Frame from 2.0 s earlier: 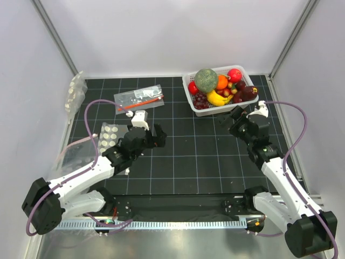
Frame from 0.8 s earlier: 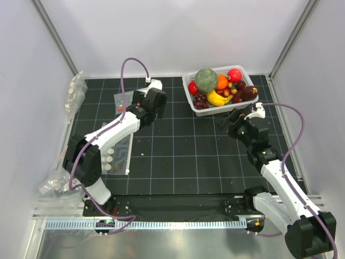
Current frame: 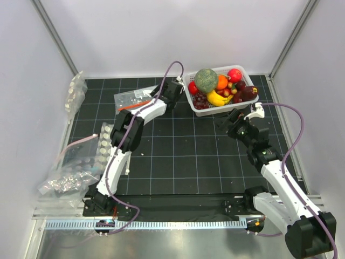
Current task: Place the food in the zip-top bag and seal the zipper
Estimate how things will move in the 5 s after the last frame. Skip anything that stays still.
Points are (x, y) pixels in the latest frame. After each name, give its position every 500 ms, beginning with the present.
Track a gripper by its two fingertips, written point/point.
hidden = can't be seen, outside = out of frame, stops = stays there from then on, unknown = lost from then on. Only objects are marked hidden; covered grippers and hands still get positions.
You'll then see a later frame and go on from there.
clear zip-top bag with orange zipper: (139, 99) (136, 99) (137, 100) (156, 110) (161, 129) (162, 152) (165, 167) (175, 169) (180, 165) (196, 152) (207, 146)
robot's left gripper: (153, 93)/(163, 103) (153, 91)/(159, 96) (154, 95)/(154, 95) (164, 88)/(164, 88) (177, 118)/(177, 118) (168, 142)/(168, 142) (172, 154)/(172, 154) (173, 156)/(173, 156) (169, 153)/(169, 153) (171, 151)/(171, 151) (173, 149)/(173, 149)
robot's right gripper: (215, 119)/(228, 126) (215, 118)/(228, 125) (215, 118)/(228, 125) (213, 119)/(225, 125) (206, 123)/(216, 122) (183, 148)/(185, 140) (177, 156)/(178, 150) (180, 152)/(180, 152) (185, 150)/(185, 150) (216, 131)/(216, 130) (236, 128)/(236, 128)

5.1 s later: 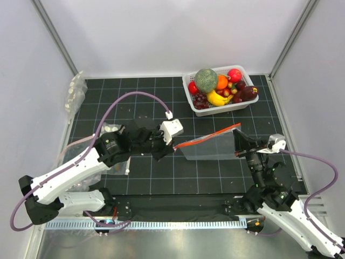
clear zip-top bag with orange zipper: (211, 145) (204, 150) (197, 152) (200, 151) (205, 149) (205, 151) (204, 151) (203, 148) (201, 145) (202, 145) (205, 146)
robot's left gripper: (173, 149)/(174, 150) (165, 146)/(170, 156) (172, 146)/(177, 156) (175, 133)/(187, 146) (173, 141)/(183, 156) (184, 146)/(191, 160) (190, 145)/(195, 155) (189, 144)/(193, 152) (189, 143)/(195, 154) (187, 140)/(196, 156) (188, 137)/(198, 151)
robot's right gripper: (234, 128)/(234, 128) (199, 138)/(199, 138) (194, 139)/(194, 139) (201, 132)/(201, 132) (205, 130)/(205, 130) (203, 131)/(203, 131) (203, 132)/(203, 132) (202, 132)/(202, 132) (202, 132)/(202, 132) (201, 132)/(201, 132) (198, 134)/(198, 134)

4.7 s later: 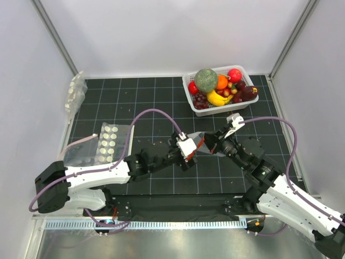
clear zip-top bag with orange zipper: (204, 145) (207, 147) (201, 149) (205, 154) (199, 149) (191, 143) (191, 142) (191, 144) (191, 147) (193, 151) (194, 154)
robot's left gripper: (189, 139)/(199, 157) (192, 138)/(194, 141) (183, 129)/(195, 145) (194, 149)/(194, 149) (185, 138)/(185, 138) (188, 140)/(188, 140) (190, 144)/(190, 144) (190, 145)/(190, 145) (190, 147)/(190, 147) (192, 153)/(192, 153) (192, 155)/(192, 155)
robot's right gripper: (200, 133)/(200, 133) (198, 134)/(198, 134) (199, 135)/(199, 135) (198, 138)/(198, 137) (210, 131)/(217, 128) (190, 139)/(194, 137) (188, 139)/(191, 136) (188, 140)/(192, 136) (192, 140)/(194, 138) (191, 145)/(192, 143) (194, 153)/(194, 149)

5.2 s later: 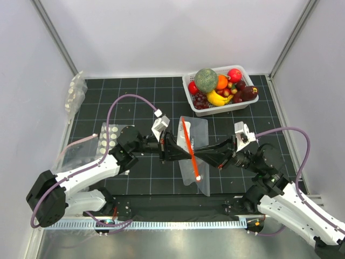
clear zip-top bag with orange zipper: (194, 154) (196, 159) (195, 160) (195, 160) (194, 161) (193, 161) (193, 162) (193, 162) (194, 160) stops
robot's left gripper: (192, 156)/(192, 156) (193, 161)/(193, 161) (193, 162)/(193, 162) (193, 162)/(193, 162) (192, 162)/(192, 162) (191, 163)/(191, 163) stops
robot's right gripper: (194, 152)/(194, 149) (192, 151)/(192, 149) (193, 151)/(194, 149) (192, 151)/(193, 149) (191, 150)/(191, 149) (191, 152)/(191, 150) (194, 154)/(194, 152) (191, 155)/(192, 152) (188, 156)/(188, 155) (188, 158)/(188, 155) (188, 160)/(188, 158)

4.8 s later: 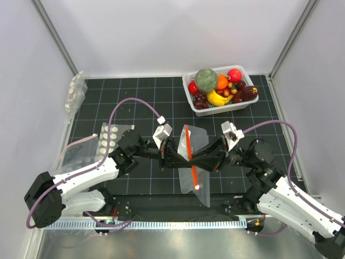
clear zip-top bag with orange zipper: (194, 162) (192, 154) (189, 144) (188, 148) (192, 146) (189, 155) (189, 157) (187, 160) (187, 163) stops
robot's left gripper: (192, 165)/(192, 165) (194, 158)/(192, 168) (178, 140)/(187, 149) (184, 144)/(190, 150) (190, 149)/(190, 149) (187, 152)/(187, 152) (187, 153)/(187, 153) (185, 159)/(185, 159) (183, 162)/(183, 162) stops
robot's right gripper: (188, 161)/(188, 156) (189, 154)/(189, 154) (192, 139)/(192, 139) (190, 137)/(190, 137) (186, 140)/(189, 138) (188, 147)/(190, 143) (186, 150)/(187, 147) (193, 149)/(196, 142) (188, 157)/(188, 153) (190, 159)/(190, 155) (189, 158)/(189, 155)

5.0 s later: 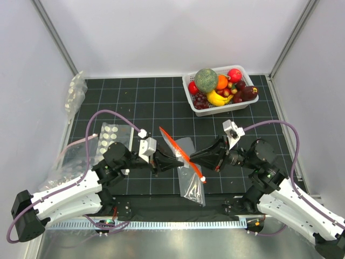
clear zip-top bag with orange zipper: (187, 164) (186, 165) (186, 166) (185, 168) (185, 167) (188, 161) (186, 160) (185, 159) (184, 159) (184, 158) (183, 156)
robot's left gripper: (184, 163)/(184, 163) (184, 165)/(184, 165) (184, 165)/(184, 165) (184, 164)/(184, 164) (183, 163)/(183, 163) (185, 159)/(185, 159) (185, 158)/(185, 158) (184, 158)/(184, 158) (183, 155)/(183, 155) (174, 140)/(182, 149) (167, 135)/(179, 145)
robot's right gripper: (189, 158)/(189, 155) (189, 157)/(189, 156) (189, 158)/(189, 156) (188, 158)/(188, 156) (185, 159)/(185, 158) (185, 163)/(185, 161) (184, 163)/(184, 158) (191, 156)/(194, 146) (182, 156)/(183, 153) (183, 153)/(184, 152) (179, 157)/(180, 156)

